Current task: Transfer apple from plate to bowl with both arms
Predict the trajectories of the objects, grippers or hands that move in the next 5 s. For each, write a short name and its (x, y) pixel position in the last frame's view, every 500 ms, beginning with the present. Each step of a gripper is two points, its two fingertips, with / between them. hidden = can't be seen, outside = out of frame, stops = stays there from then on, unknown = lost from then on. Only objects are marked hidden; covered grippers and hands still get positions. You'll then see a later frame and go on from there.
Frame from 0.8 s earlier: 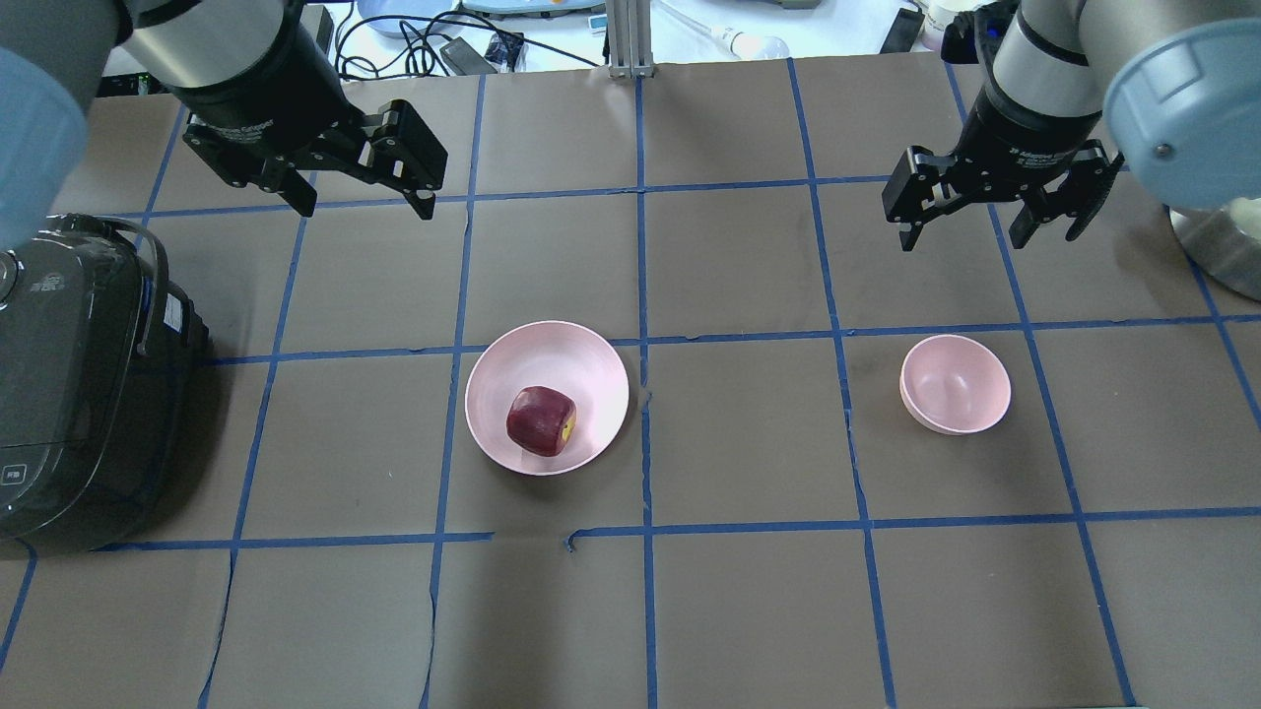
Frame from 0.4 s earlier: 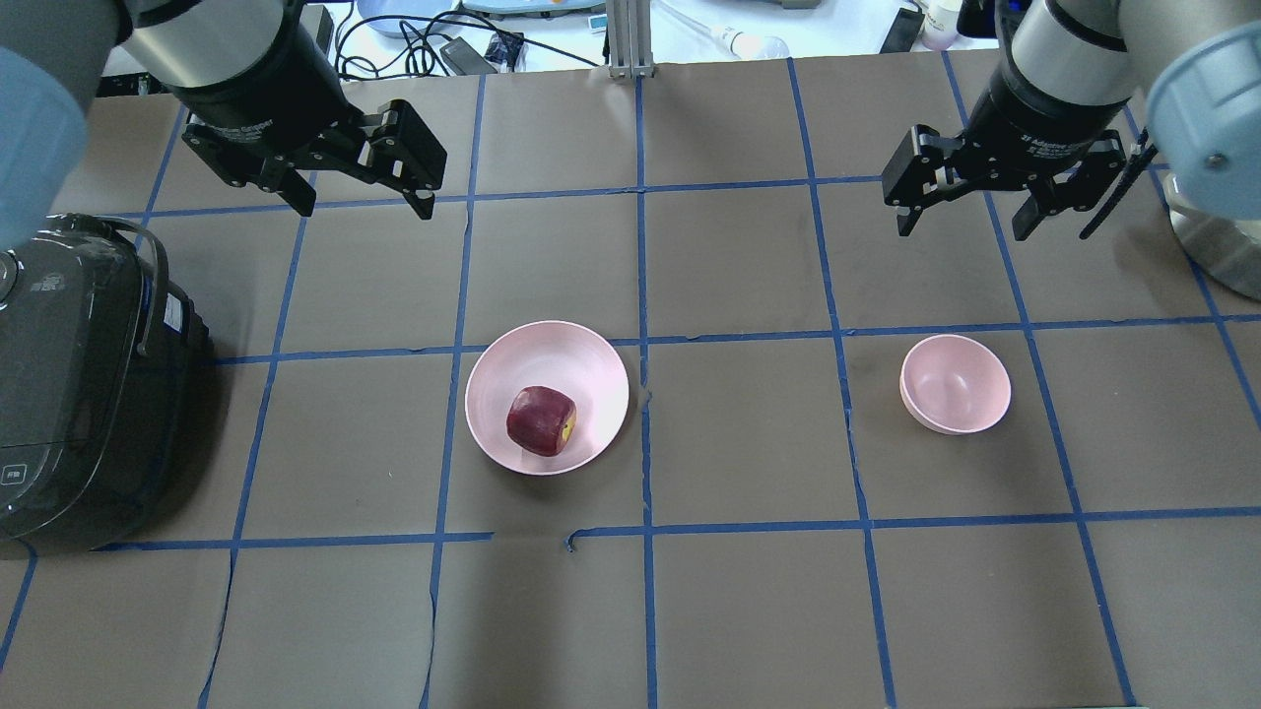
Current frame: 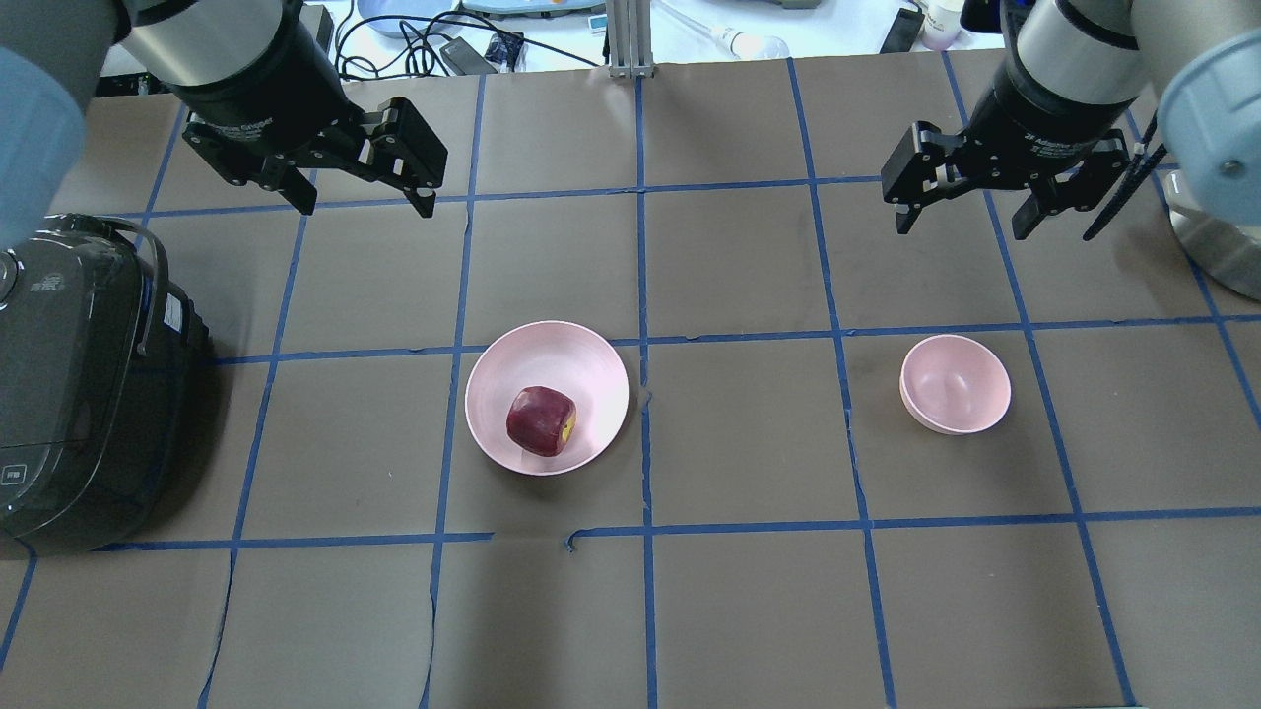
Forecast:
red apple: (542, 421) (542, 421) (542, 421) (542, 421) (542, 421) (542, 421) (542, 421) (542, 421) (542, 421) (543, 401) (549, 360)
small pink bowl: (956, 384) (956, 384) (956, 384) (956, 384) (956, 384) (956, 384) (956, 384) (956, 384) (947, 383) (914, 361) (849, 333)
robot's left gripper: (317, 206)/(426, 206) (314, 205)/(423, 207) (309, 206)/(419, 208) (306, 210)/(416, 212) (311, 223)/(421, 225) (418, 319)/(515, 319) (497, 397)/(577, 401) (505, 407)/(577, 422) (509, 401)/(577, 419) (520, 388)/(571, 402) (522, 333)/(580, 336)
robot's right gripper: (903, 225)/(1010, 231) (901, 231)/(1008, 237) (898, 247)/(1004, 251) (892, 269)/(995, 274) (898, 240)/(1004, 246) (911, 246)/(1013, 249) (975, 291)/(1062, 299) (952, 363)/(1027, 369) (951, 385)/(1002, 389) (962, 355)/(965, 356) (877, 332)/(879, 332)

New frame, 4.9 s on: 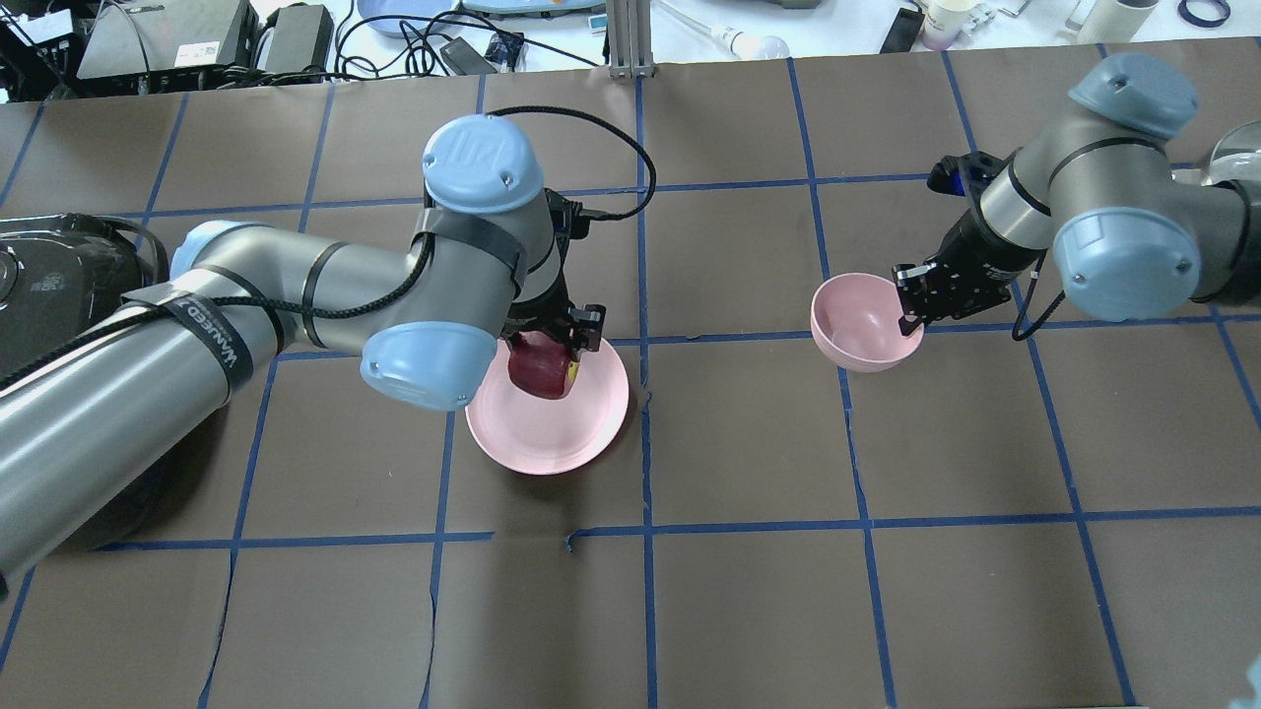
red apple: (544, 362) (563, 353) (583, 343) (626, 355) (668, 379) (710, 402) (727, 409) (724, 415) stops
small pink bowl: (867, 323) (803, 360) (739, 397) (721, 409) stops
robot's left gripper: (520, 346)/(575, 354) (539, 326)/(598, 315) (552, 333)/(610, 317) (592, 353)/(649, 330) (665, 386)/(720, 360) (705, 408)/(756, 383) (693, 412)/(754, 388) (681, 371)/(758, 349) (655, 296)/(751, 286) (582, 287)/(693, 288) (404, 214)/(513, 218)
robot's right gripper: (904, 330)/(907, 330) (803, 355)/(806, 355) (769, 400)/(772, 400) (754, 383)/(786, 381) (817, 338)/(891, 334) (914, 318)/(995, 318) (941, 278)/(1029, 277) (948, 245)/(1040, 245) (960, 224)/(1059, 225) (951, 215)/(1058, 212) (929, 233)/(1036, 226)

